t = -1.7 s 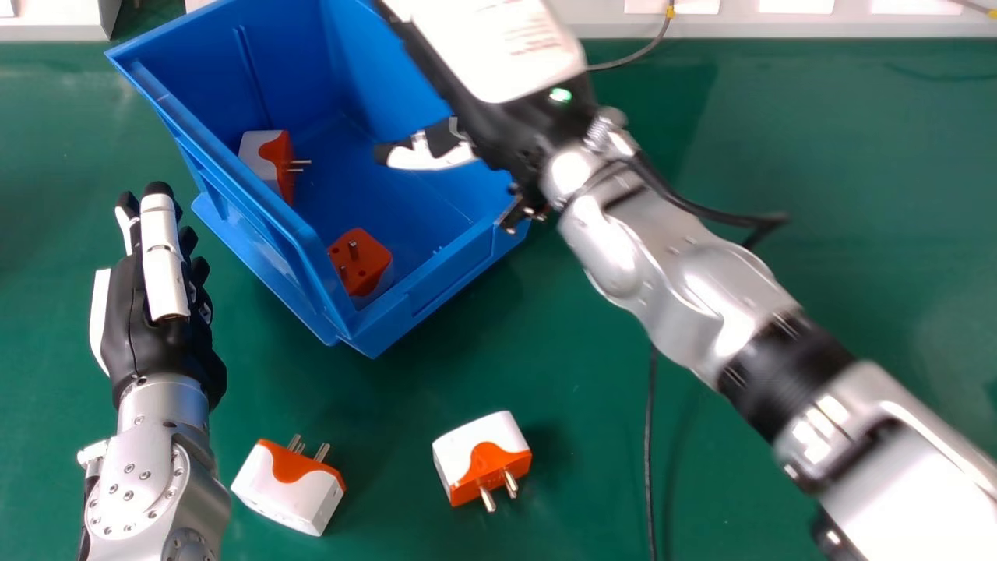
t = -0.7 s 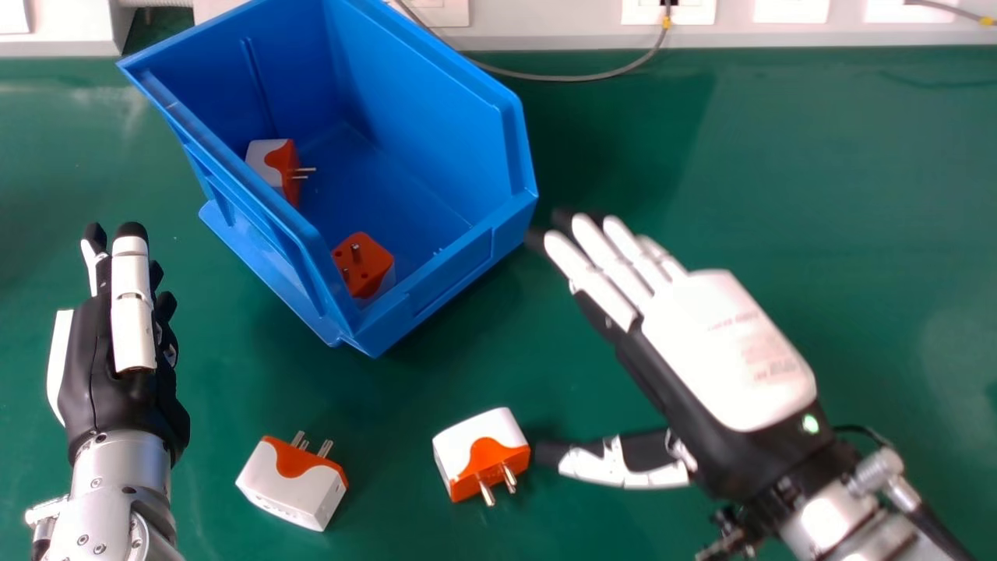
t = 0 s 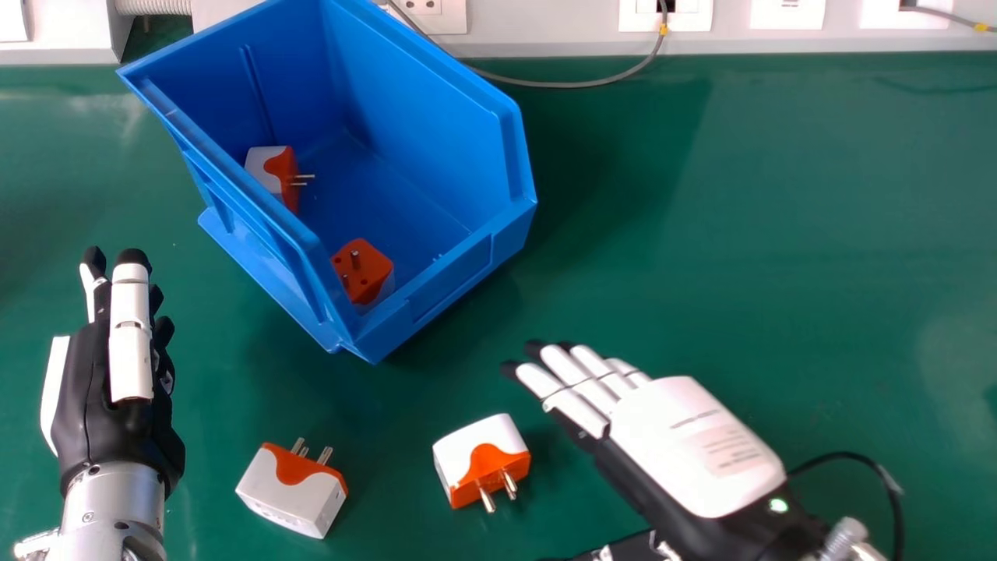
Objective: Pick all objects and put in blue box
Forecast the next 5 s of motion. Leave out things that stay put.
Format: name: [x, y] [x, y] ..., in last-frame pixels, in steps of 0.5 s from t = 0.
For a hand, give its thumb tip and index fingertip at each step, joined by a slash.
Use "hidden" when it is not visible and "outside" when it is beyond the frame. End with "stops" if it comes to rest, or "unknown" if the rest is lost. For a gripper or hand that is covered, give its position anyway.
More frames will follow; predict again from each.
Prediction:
white and orange plug adapter: [481, 458] [481, 458] [480, 458] [477, 456] [474, 455] [472, 449] [475, 447] [485, 444] [523, 401] [570, 254] [464, 142]
left robot hand: [132, 254]/[94, 252] [139, 254]/[101, 251] [142, 253]/[104, 249] [138, 249]/[99, 246] [135, 245]/[94, 242] [139, 236]/[98, 233] [141, 228]/[100, 224] [142, 223]/[102, 219] [142, 224]/[103, 221] [143, 221]/[106, 220] [151, 221]/[112, 221]
right robot hand: [537, 559]/[508, 369] [505, 558]/[457, 389] [486, 553]/[427, 400] [487, 542]/[427, 400] [488, 531]/[427, 399] [484, 513]/[434, 411] [491, 513]/[446, 410] [504, 514]/[463, 400] [531, 477]/[504, 350] [559, 337]/[555, 196] [458, 229]/[446, 87]

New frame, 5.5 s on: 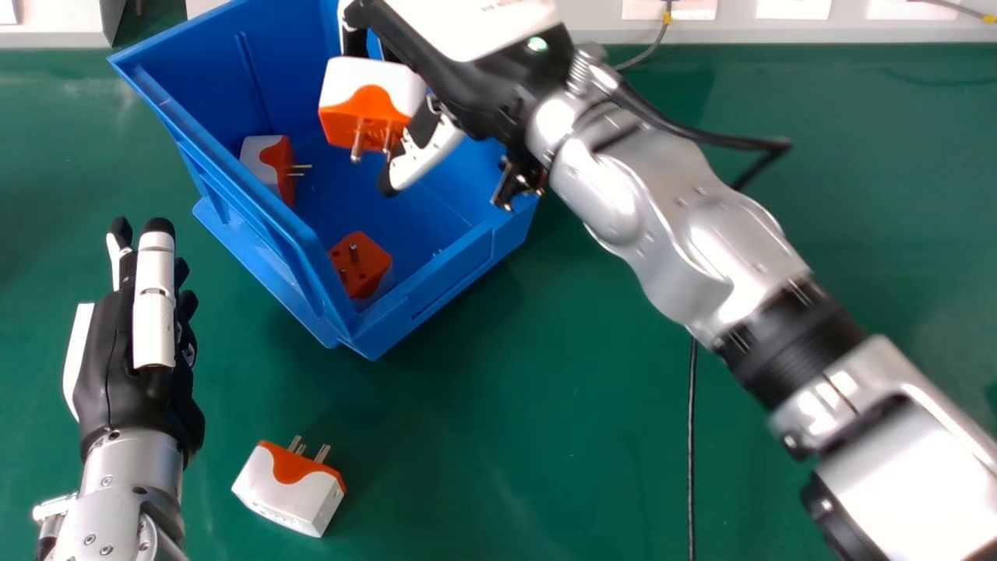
white and orange plug adapter: [371, 106] [333, 104] [345, 138] [357, 171] [374, 187] [391, 199] [393, 202] stops
left robot hand: [159, 223]/[120, 223] [151, 229]/[112, 228] [160, 228]/[119, 225] [168, 226]/[126, 223] [172, 224]/[130, 222] [174, 221]/[132, 221] [155, 239]/[113, 238] [135, 257]/[93, 255] [115, 274]/[73, 271] [128, 290]/[84, 282] [119, 292]/[74, 284]
right robot hand: [386, 189]/[352, 50] [358, 181]/[326, 51] [376, 209]/[334, 88] [394, 237]/[343, 124] [386, 241]/[342, 119] [372, 238]/[338, 104] [418, 301]/[396, 134] [464, 363]/[453, 164] [509, 425]/[511, 193] [502, 556]/[461, 341] [472, 559]/[339, 440]

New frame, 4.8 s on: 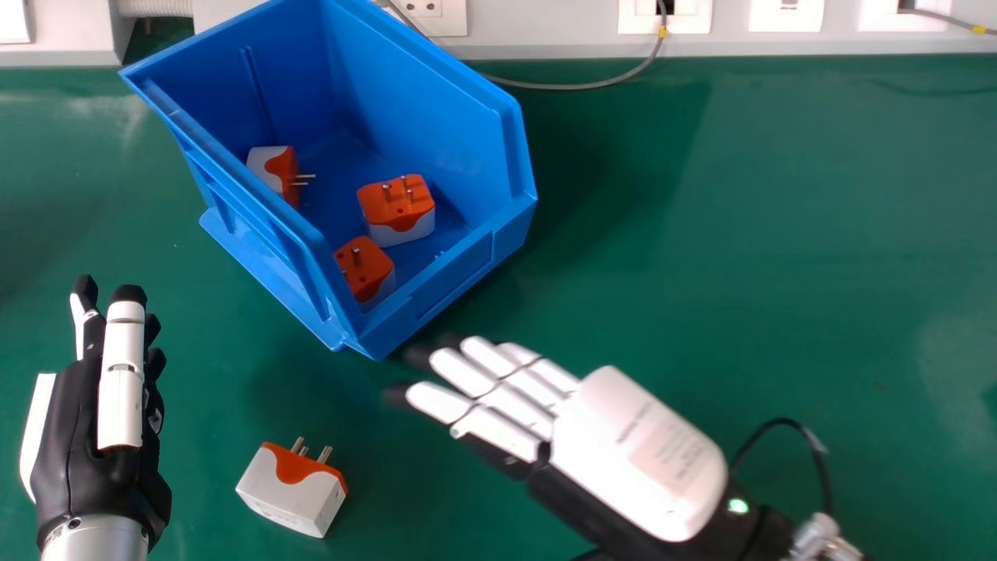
white and orange plug adapter: [290, 486] [290, 486] [290, 486] [290, 486] [290, 486] [290, 486] [289, 486] [287, 486] [289, 484] [299, 480] [308, 477]
left robot hand: [129, 290]/[86, 280] [103, 295]/[56, 288] [72, 295]/[19, 291] [75, 291]/[22, 288] [87, 286]/[33, 282] [99, 278]/[45, 275] [113, 268]/[61, 266] [133, 268]/[79, 266] [142, 267]/[92, 265] [144, 262]/[94, 261] [146, 257]/[97, 256]
right robot hand: [506, 559]/[388, 397] [421, 559]/[266, 503] [389, 559]/[206, 517] [371, 558]/[201, 477] [371, 559]/[200, 470] [371, 559]/[202, 465] [368, 558]/[204, 468] [350, 553]/[196, 467] [348, 545]/[212, 474] [352, 540]/[237, 484] [357, 536]/[262, 494]

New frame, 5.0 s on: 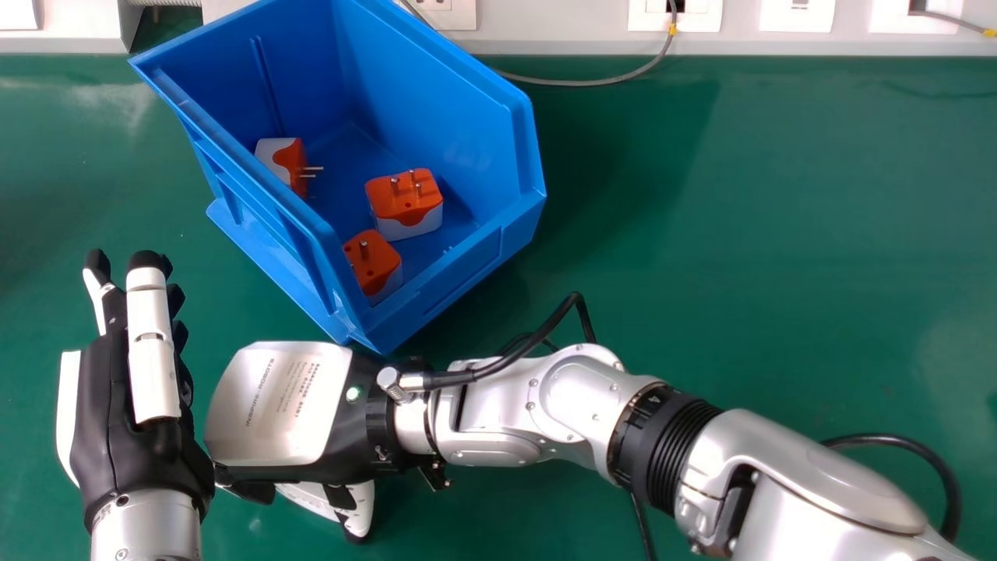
white and orange plug adapter: [308, 477] [336, 469] [363, 461] [415, 452] [482, 441] [550, 430] [490, 321] [432, 215] [396, 144] [393, 137] [396, 158]
left robot hand: [146, 257]/[97, 256] [143, 256]/[94, 254] [139, 255]/[91, 253] [135, 250]/[88, 249] [130, 243]/[85, 244] [126, 237]/[81, 238] [131, 239]/[85, 239] [135, 242]/[88, 243] [136, 249]/[89, 250] [138, 250]/[88, 251] [143, 244]/[91, 244]
right robot hand: [357, 536]/[262, 494] [374, 533]/[287, 481] [392, 531]/[312, 468] [435, 526]/[362, 452] [495, 519]/[429, 434] [555, 513]/[495, 416] [480, 403]/[434, 298] [413, 293]/[376, 191] [379, 214]/[342, 122] [375, 202]/[341, 110] [378, 223]/[345, 135]

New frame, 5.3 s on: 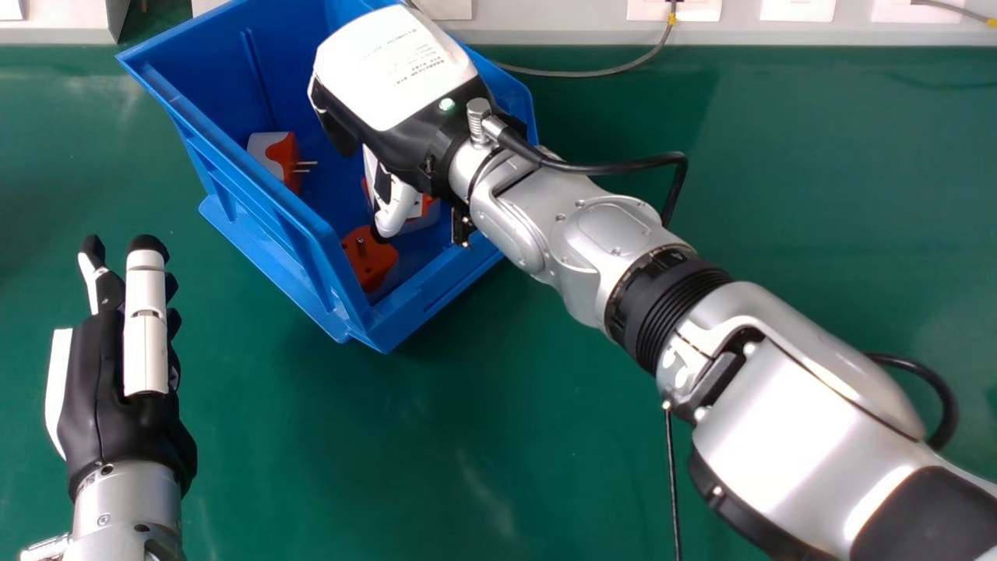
white and orange plug adapter: [403, 199] [397, 192] [387, 182] stops
white and orange plug adapter: [399, 171] [411, 204] [424, 216] [432, 209] stops
left robot hand: [146, 240]/[92, 240] [151, 241]/[99, 241] [160, 238]/[109, 238] [167, 237]/[116, 237] [160, 235]/[110, 235] [153, 234]/[103, 233] [148, 238]/[99, 236] [144, 249]/[97, 244] [136, 266]/[87, 260] [132, 288]/[75, 277] [137, 304]/[74, 288]
right robot hand: [380, 235]/[347, 150] [370, 240]/[334, 128] [364, 242]/[325, 94] [350, 201]/[321, 29] [362, 144]/[385, 0] [453, 154]/[518, 38] [582, 205]/[666, 102] [681, 245]/[752, 179] [805, 246]/[804, 222] [822, 260]/[810, 234] [817, 280]/[805, 249]

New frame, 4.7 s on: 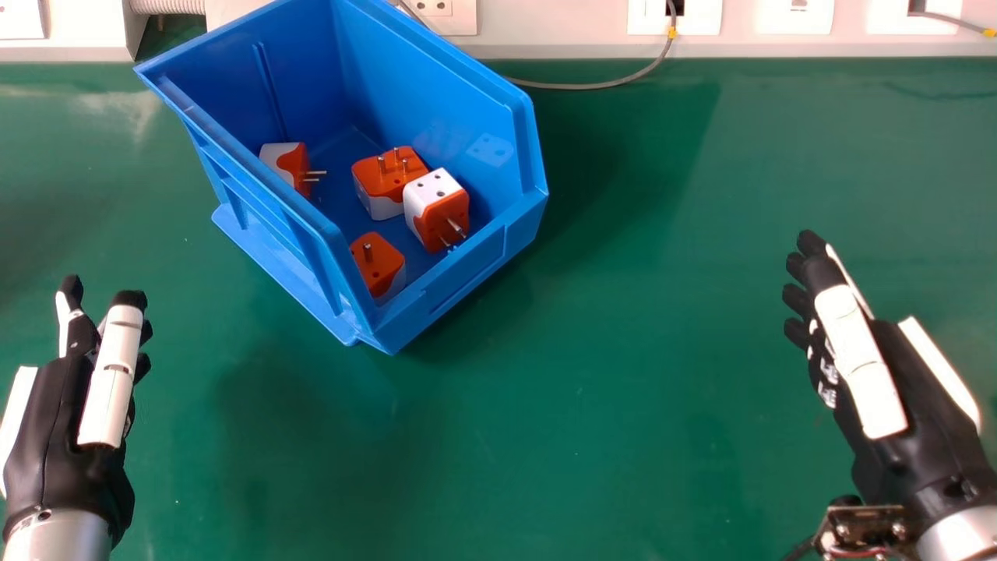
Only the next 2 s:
left robot hand: [131, 296]/[72, 282] [139, 307]/[77, 287] [143, 305]/[92, 268] [105, 295]/[38, 240] [107, 316]/[24, 266]
right robot hand: [818, 266]/[807, 237] [817, 283]/[804, 249] [825, 282]/[808, 224] [795, 270]/[787, 197] [799, 286]/[790, 218]

